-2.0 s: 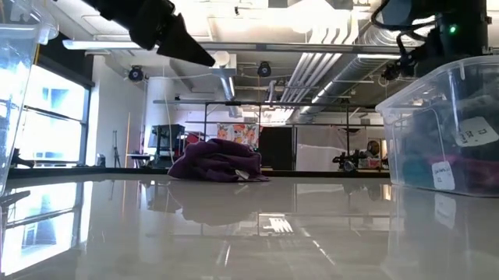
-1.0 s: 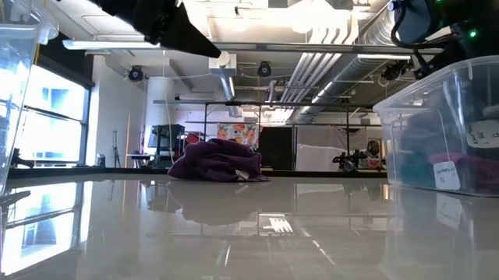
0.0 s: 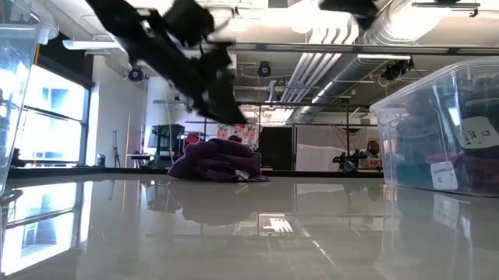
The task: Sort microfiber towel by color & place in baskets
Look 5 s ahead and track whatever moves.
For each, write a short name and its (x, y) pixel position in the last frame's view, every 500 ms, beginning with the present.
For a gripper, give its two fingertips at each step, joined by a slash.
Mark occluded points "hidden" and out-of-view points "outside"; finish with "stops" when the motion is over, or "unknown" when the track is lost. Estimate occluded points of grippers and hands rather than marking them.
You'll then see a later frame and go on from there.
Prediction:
purple microfiber towel: (218, 162) (219, 166) (235, 156) (242, 141) (275, 119) (335, 54) (396, 43) (421, 72) (425, 79) (429, 86) (433, 98)
robot's left gripper: (233, 125)/(243, 124) (221, 174)/(228, 177) (242, 155)/(242, 155) (254, 110)/(254, 110) (229, 94)/(230, 98) (210, 74)/(214, 76) (207, 81)/(211, 84) stops
robot's right gripper: outside/(321, 8) (269, 42)/(268, 51) (255, 100)/(263, 102) (253, 109)/(257, 110) (284, 86)/(285, 86) outside outside (475, 72)/(475, 72) (497, 100)/outside (445, 32)/(451, 40) (434, 114)/(444, 114)

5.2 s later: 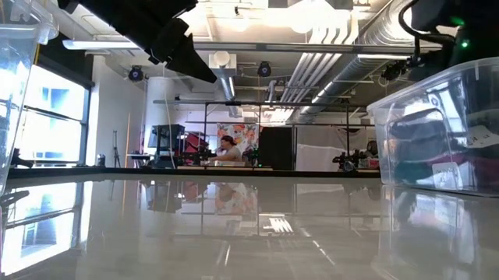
robot's left gripper: (210, 79)/(215, 80) (211, 79)/(215, 80) (220, 69)/(224, 68) (223, 65)/(227, 63) (220, 62)/(224, 61) (219, 60)/(224, 60) (220, 60)/(224, 59) (220, 59)/(224, 59) (234, 50)/(237, 45) (220, 41)/(222, 33) (165, 33)/(162, 21)
robot's right gripper: (437, 136)/(448, 135) (415, 87)/(423, 88) (353, 26)/(350, 38) (312, 39)/(310, 49) (333, 15)/(327, 27) outside outside outside (431, 39)/(430, 39) (414, 55)/(413, 56) (414, 57)/(413, 57)

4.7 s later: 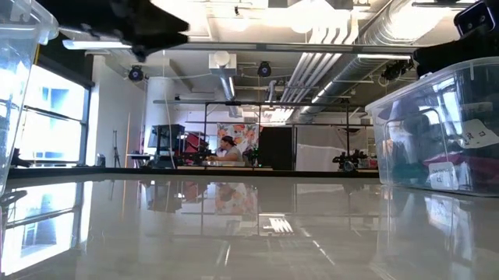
robot's left gripper: (192, 41)/(193, 30) (150, 30)/(146, 22) (122, 26)/(122, 26) (125, 49)/(125, 49) (133, 94)/(133, 94) (133, 100)/(133, 100) (129, 81)/(129, 81) (120, 61)/(120, 61) stops

